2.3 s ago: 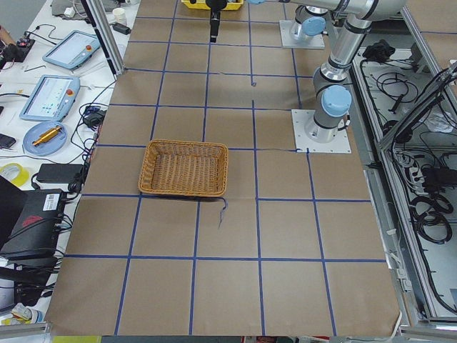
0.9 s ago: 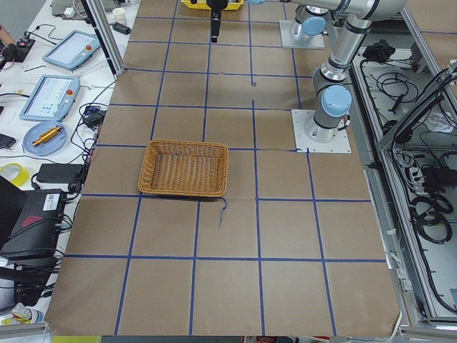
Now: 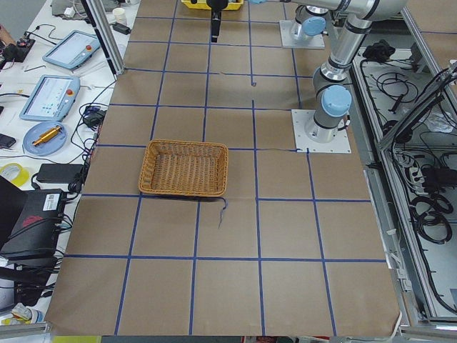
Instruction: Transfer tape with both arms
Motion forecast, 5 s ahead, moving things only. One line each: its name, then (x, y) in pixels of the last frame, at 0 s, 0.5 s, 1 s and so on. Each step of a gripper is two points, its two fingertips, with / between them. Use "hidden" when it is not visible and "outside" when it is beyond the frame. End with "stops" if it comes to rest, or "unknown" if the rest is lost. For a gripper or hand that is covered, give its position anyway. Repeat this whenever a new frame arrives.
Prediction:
robot's right gripper: outside outside outside outside outside outside (209, 1)/outside outside outside (196, 16)/(197, 15) (187, 55)/(190, 54)

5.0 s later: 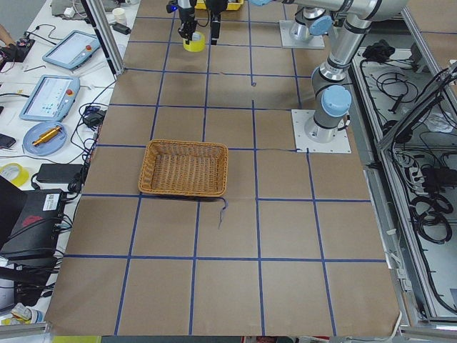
yellow tape roll: (194, 42) (199, 51) (203, 60) (207, 68) stops
robot's left gripper: (214, 46)/(213, 31) (214, 45)/(213, 30) (214, 45)/(214, 30) (214, 46)/(214, 31) (215, 47)/(214, 32) (214, 50)/(213, 36) (209, 57)/(206, 43) (218, 63)/(208, 53) (223, 73)/(213, 64) (220, 75)/(213, 68) (217, 73)/(214, 70)
robot's right gripper: (187, 58)/(190, 56) (193, 71)/(196, 69) (201, 70)/(203, 68) (194, 61)/(204, 55) (192, 24)/(202, 17) outside outside stops

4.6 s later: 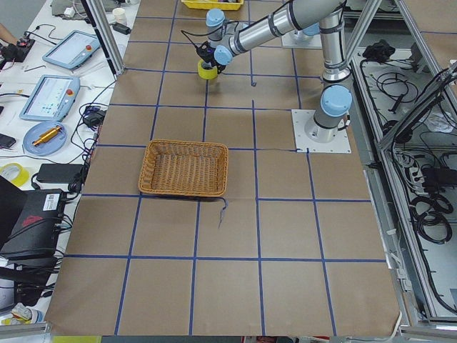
yellow tape roll: (208, 69) (204, 66) (201, 63) (197, 83) (194, 106) (194, 137) (194, 156) (193, 163) (191, 170) stops
robot's left gripper: (219, 75)/(213, 69) (216, 73)/(213, 70) (207, 70)/(205, 67) (195, 82)/(195, 78) (193, 121)/(194, 118) (192, 160)/(194, 155) (187, 161)/(191, 150) (190, 103)/(193, 88) (210, 47)/(210, 35) (217, 44)/(218, 31) (221, 44)/(223, 30)

